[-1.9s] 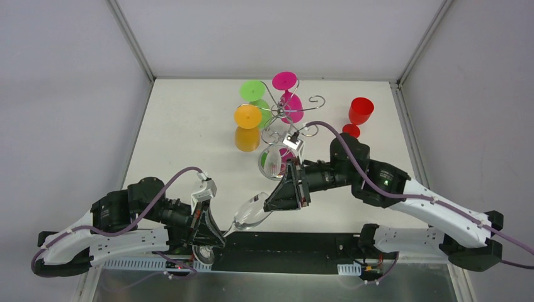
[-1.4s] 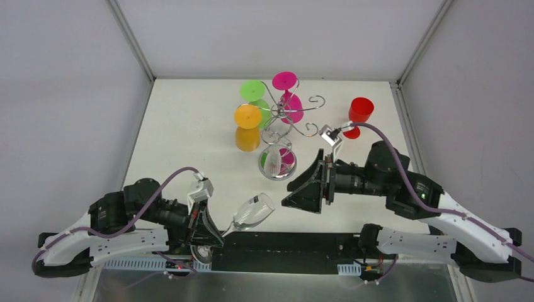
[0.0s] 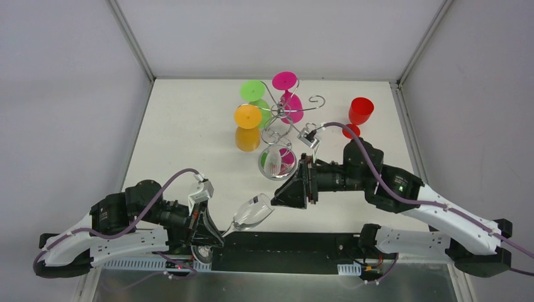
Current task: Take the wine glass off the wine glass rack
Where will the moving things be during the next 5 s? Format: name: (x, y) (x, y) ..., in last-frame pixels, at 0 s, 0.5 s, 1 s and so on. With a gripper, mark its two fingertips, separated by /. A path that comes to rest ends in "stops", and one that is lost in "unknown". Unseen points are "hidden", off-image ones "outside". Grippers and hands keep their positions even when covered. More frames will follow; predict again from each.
clear wine glass: (239, 222) (239, 222) (239, 222) (240, 222) (242, 224) (257, 220) (282, 210) (317, 184) (342, 161) (357, 144) (361, 141)
robot's left gripper: (224, 243)/(224, 244) (224, 243)/(224, 244) (224, 243)/(224, 244) (225, 243)/(225, 244) (227, 236)/(225, 246) (228, 231)/(226, 246) (232, 224)/(234, 238) (233, 218)/(235, 232) (232, 215)/(236, 229) stops
robot's right gripper: (271, 201)/(275, 194) (264, 203)/(266, 199) (261, 208)/(262, 205) (260, 210)/(260, 209) (260, 212)/(260, 212) (267, 213)/(267, 213) (292, 209)/(292, 209) (321, 178)/(321, 178) (349, 153)/(349, 153) (358, 138)/(358, 138) (363, 132)/(363, 132)

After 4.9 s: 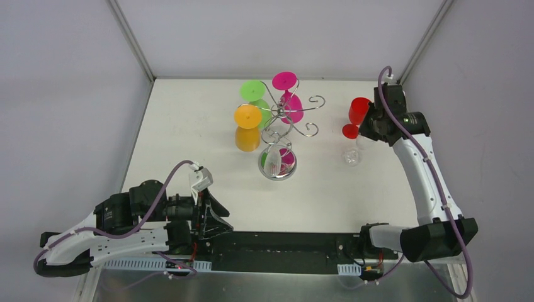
robot's left gripper: (230, 214)/(233, 228) (228, 214)/(232, 227) (227, 214)/(230, 228) (226, 213)/(230, 227) (227, 210)/(233, 225) (226, 195)/(235, 208) (238, 181)/(247, 189) (248, 166)/(259, 171) (259, 160)/(268, 163) (251, 163)/(258, 166) (242, 163)/(249, 166)
robot's right gripper: (363, 132)/(363, 132) (364, 130)/(364, 130) (362, 128)/(364, 128) (358, 123)/(368, 128) (360, 112)/(376, 121) (349, 111)/(366, 119) (344, 119)/(361, 125) (325, 136)/(333, 142) (298, 149)/(303, 153) (286, 146)/(290, 150) (285, 137)/(287, 140)

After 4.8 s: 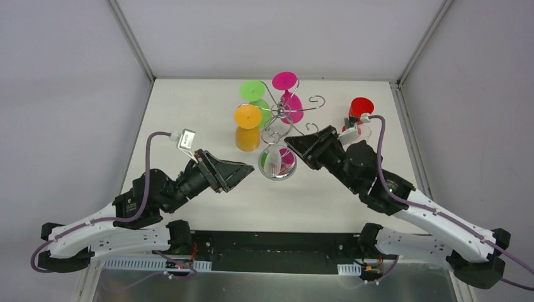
clear ribbed flute glass: (273, 154) (273, 154) (276, 151) (277, 148) (272, 151) (268, 148) (273, 143) (283, 138) (277, 153) (271, 169) (264, 177)
robot's left gripper: (246, 163)/(253, 166) (236, 164)/(241, 167) (231, 166)/(237, 168) (230, 166)/(236, 169) (229, 165)/(235, 168) (229, 165)/(235, 168) (229, 165)/(235, 168) (229, 166)/(236, 168) (227, 167)/(234, 168) (230, 173)/(237, 172) (241, 188)/(250, 184)
robot's right gripper: (286, 138)/(290, 143) (284, 135)/(286, 138) (285, 133)/(285, 134) (283, 132)/(283, 132) (280, 134)/(280, 134) (274, 136)/(274, 136) (278, 127)/(278, 127) (298, 125)/(298, 125) (296, 144)/(296, 144) (277, 170)/(277, 170) (264, 205)/(264, 205)

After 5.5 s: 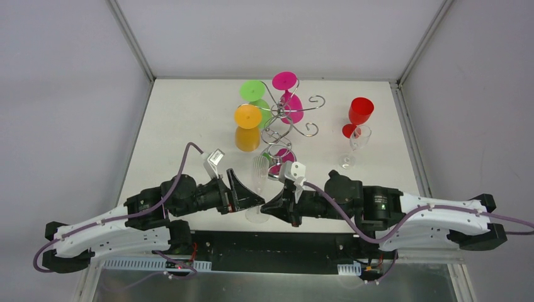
clear ribbed flute glass: (259, 184) (252, 180) (254, 177) (256, 176) (260, 183) (264, 195) (264, 214) (259, 226) (254, 232) (251, 234) (248, 235)
robot's left gripper: (253, 203)/(264, 200) (254, 204)/(260, 202) (255, 204)/(257, 204) (256, 204)/(256, 204) (255, 212)/(255, 213) (251, 225)/(252, 226) (249, 239)/(249, 240) (241, 250)/(240, 251) (234, 254)/(234, 255) (231, 256)/(230, 257) (229, 257)/(229, 259)
robot's right gripper: (261, 208)/(261, 208) (253, 212)/(253, 212) (250, 217)/(250, 217) (249, 219)/(249, 219) (260, 228)/(264, 211) (280, 220)/(286, 200) (285, 218)/(292, 200) (295, 215)/(300, 201) (290, 214)/(290, 214) (281, 222)/(286, 212) (273, 230)/(277, 222)

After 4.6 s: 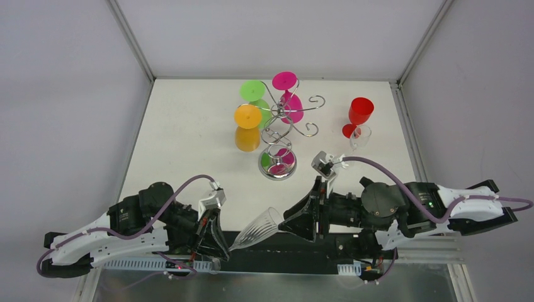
clear ribbed flute glass: (250, 234) (248, 235) (245, 236) (244, 238) (247, 240) (255, 239) (292, 193) (327, 172) (349, 165) (363, 163) (368, 163)
robot's left gripper: (230, 257)/(230, 258) (229, 257)/(228, 259) (227, 258)/(226, 260) (226, 259)/(225, 260) (227, 257)/(224, 262) (231, 237)/(229, 252) (237, 218)/(243, 230) (240, 210)/(248, 222) (246, 197)/(254, 204) (243, 184)/(252, 189) (233, 161)/(241, 159)
robot's right gripper: (279, 224)/(283, 215) (272, 230)/(275, 222) (268, 229)/(270, 223) (264, 231)/(264, 229) (262, 235)/(262, 235) (274, 230)/(274, 230) (299, 187)/(299, 187) (330, 165)/(330, 165) (351, 156)/(351, 156) (367, 155)/(367, 155) (371, 152)/(371, 152)

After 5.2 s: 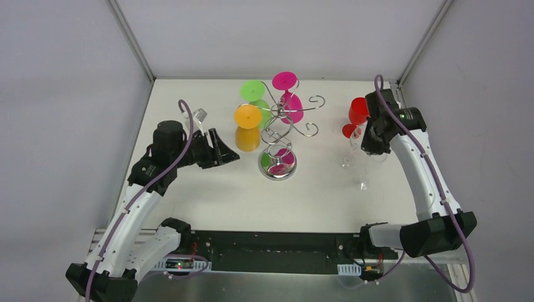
robot's left gripper: (230, 157)/(239, 155) (224, 149)/(234, 144) (224, 143)/(233, 137) (223, 135)/(232, 129) (224, 125)/(232, 117) (229, 112)/(233, 102) (233, 115)/(235, 105) (238, 116)/(240, 108) (241, 117)/(243, 109) (244, 115)/(245, 112) (245, 113)/(245, 113)
robot's right gripper: (371, 152)/(371, 152) (369, 150)/(369, 150) (366, 150)/(371, 151) (370, 145)/(379, 148) (373, 143)/(384, 147) (370, 139)/(381, 143) (367, 139)/(377, 143) stops

